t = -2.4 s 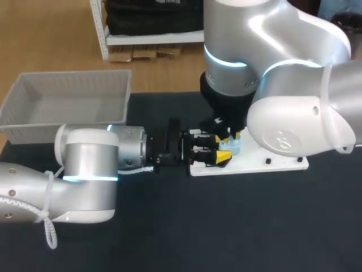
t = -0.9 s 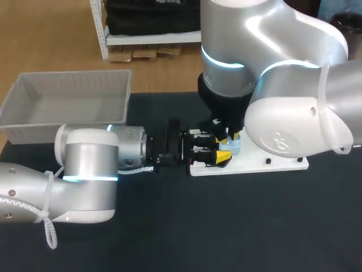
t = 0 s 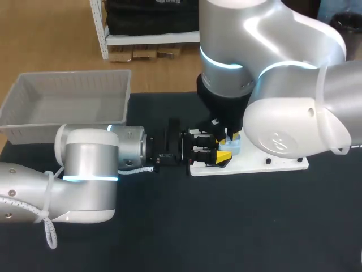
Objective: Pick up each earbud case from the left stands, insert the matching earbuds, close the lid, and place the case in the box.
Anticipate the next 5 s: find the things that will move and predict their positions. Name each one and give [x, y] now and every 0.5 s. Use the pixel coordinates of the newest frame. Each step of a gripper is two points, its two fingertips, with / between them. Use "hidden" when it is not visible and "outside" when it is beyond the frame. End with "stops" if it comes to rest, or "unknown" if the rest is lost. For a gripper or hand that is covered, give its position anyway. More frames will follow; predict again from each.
light blue earbud case: [229, 143] [229, 143] [229, 143] [229, 143] [229, 143] [229, 143] [229, 143] [211, 129] [187, 111] [164, 93] [126, 77]
robot's left gripper: [229, 145]/[230, 153] [229, 145]/[230, 153] [229, 146]/[230, 153] [229, 146]/[229, 153] [229, 145]/[230, 153] [229, 146]/[230, 153] [229, 146]/[230, 153] [229, 146]/[230, 153] [217, 134]/[218, 141] [168, 97]/[170, 105] [119, 73]/[123, 80]
robot's right gripper: [225, 142]/[231, 139] [224, 142]/[230, 139] [224, 143]/[230, 140] [224, 144]/[229, 141] [219, 144]/[233, 137] [227, 125]/[250, 117] [231, 128]/[253, 121] [231, 135]/[259, 124] [243, 121]/[277, 107] [250, 122]/[284, 109] [250, 122]/[284, 109]

